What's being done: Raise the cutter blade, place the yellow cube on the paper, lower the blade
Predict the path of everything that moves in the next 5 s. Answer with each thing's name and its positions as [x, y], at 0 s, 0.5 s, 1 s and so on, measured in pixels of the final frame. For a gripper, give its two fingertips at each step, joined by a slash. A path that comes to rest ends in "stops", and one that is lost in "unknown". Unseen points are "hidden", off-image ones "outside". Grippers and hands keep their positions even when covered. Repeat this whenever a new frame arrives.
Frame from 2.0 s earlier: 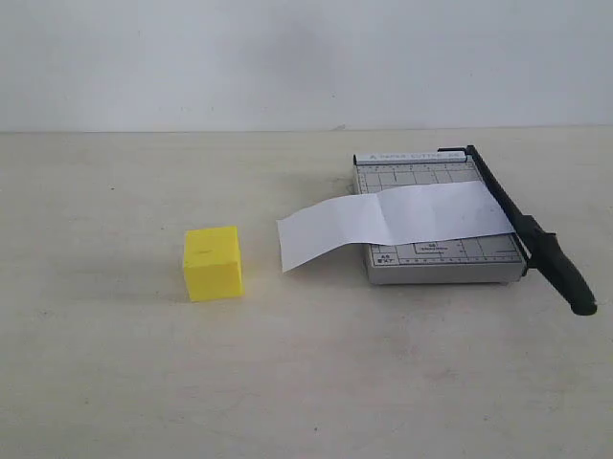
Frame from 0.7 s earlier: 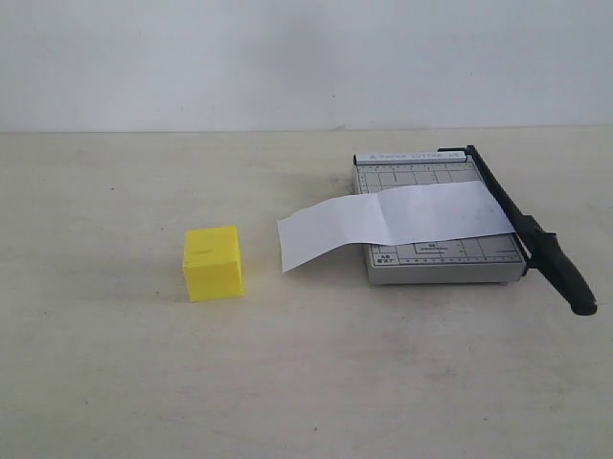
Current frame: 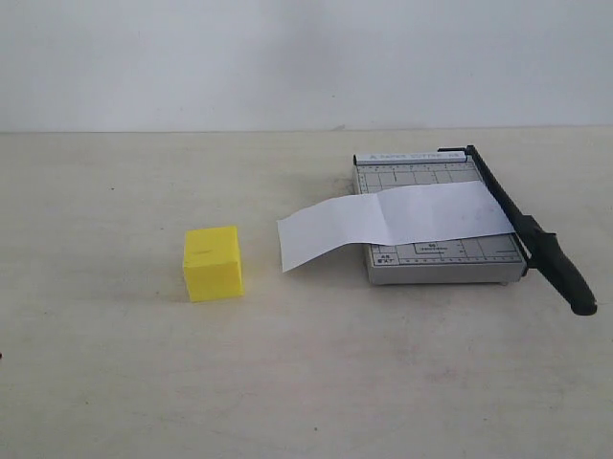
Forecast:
right gripper: outside outside outside outside outside outside outside outside [579, 148]/[575, 178] [543, 189]/[547, 218] [524, 227]/[537, 252]

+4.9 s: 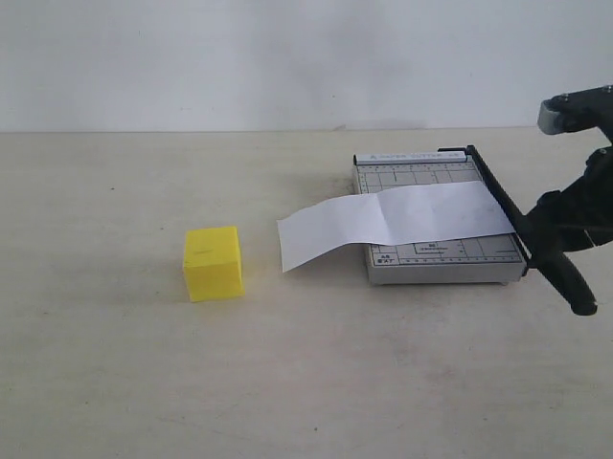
black cutter blade with handle: [534, 234] [534, 234] [534, 234] [535, 234] [540, 218] [542, 200] stops
right gripper: [525, 224]/[537, 248] [520, 242]/[536, 270] [516, 260]/[535, 292] [514, 263]/[541, 298] [523, 235]/[548, 266] [533, 201]/[550, 229] [533, 185]/[539, 213] [545, 86]/[544, 120] [568, 57]/[560, 95] [587, 106]/[579, 150] [606, 155]/[598, 205]

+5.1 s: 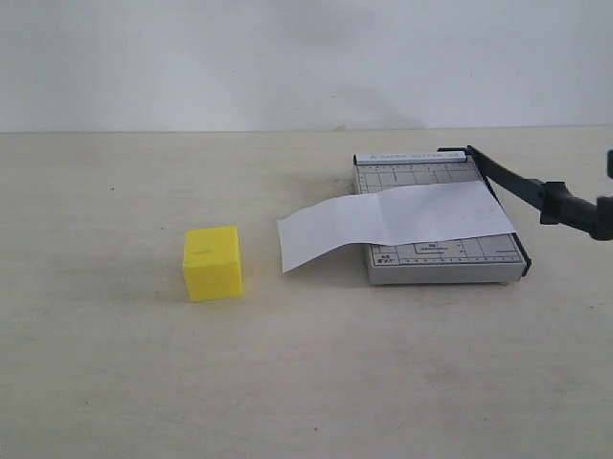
left gripper: outside outside outside outside outside [112, 113]/[114, 126] [234, 120]/[235, 133] [339, 154]/[338, 165] [420, 175]/[418, 186] [432, 190]/[430, 200] [434, 203]/[432, 214]

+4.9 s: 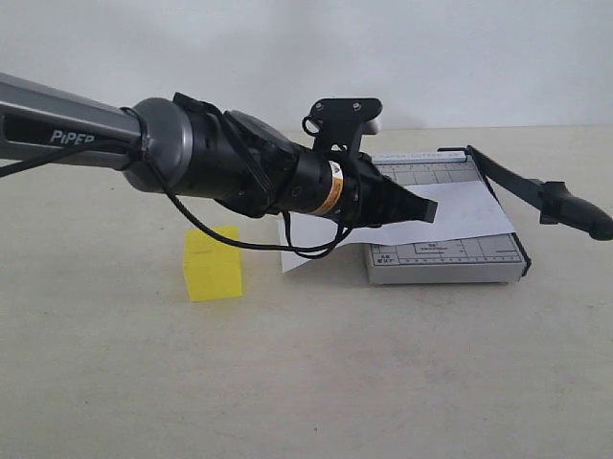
white paper strip: [395, 221] [395, 221] [395, 221] [402, 222] [409, 222] [413, 223] [413, 223] [413, 223] [413, 223] [417, 221] [421, 220]
left gripper: [434, 207]/[432, 217] [437, 190]/[434, 200] [441, 210]/[438, 220] [451, 217]/[448, 226] [461, 224]/[458, 232] [472, 220]/[469, 229] [484, 202]/[480, 211] [429, 207]/[424, 216] [422, 234]/[418, 244] [424, 233]/[420, 242] [429, 226]/[423, 235]

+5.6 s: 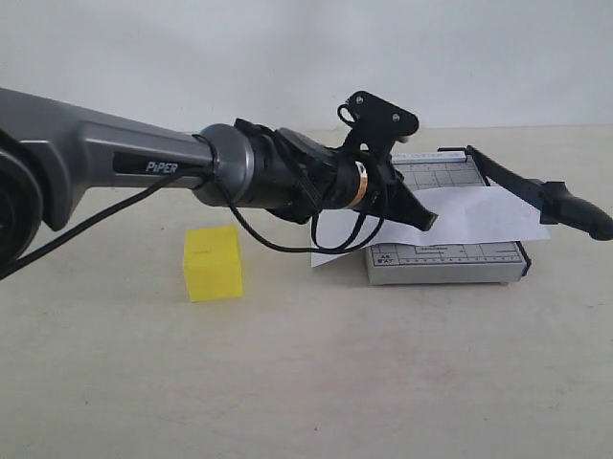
yellow cube: [213, 263] [213, 263] [213, 263] [213, 263] [213, 263] [213, 263] [213, 263] [213, 263] [213, 263] [213, 263] [230, 229]
left gripper: [434, 218]/[428, 228] [307, 198]/[302, 208] [167, 229]/[157, 256] [134, 185]/[252, 182] [144, 201]/[250, 208] [148, 226]/[249, 234] [161, 247]/[257, 256] [166, 252]/[258, 261] [163, 251]/[254, 260] [169, 263]/[252, 272] [192, 220]/[261, 230]

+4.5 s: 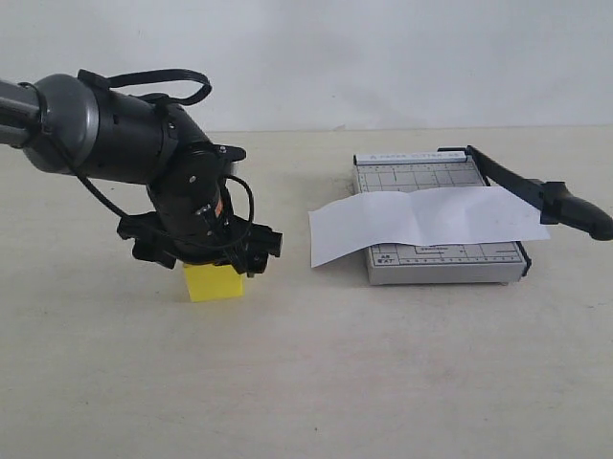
yellow cube: [213, 263] [230, 229] [342, 179] [417, 193] [409, 200] [411, 198] [412, 197] [414, 199] [413, 202] stops
left gripper: [169, 263]/[252, 272] [192, 220]/[261, 230] [305, 165]/[372, 179] [377, 180]/[448, 195] [374, 187]/[443, 207] [376, 186]/[443, 206] [378, 186]/[444, 206] [380, 188]/[446, 208] [379, 190]/[445, 212] stops

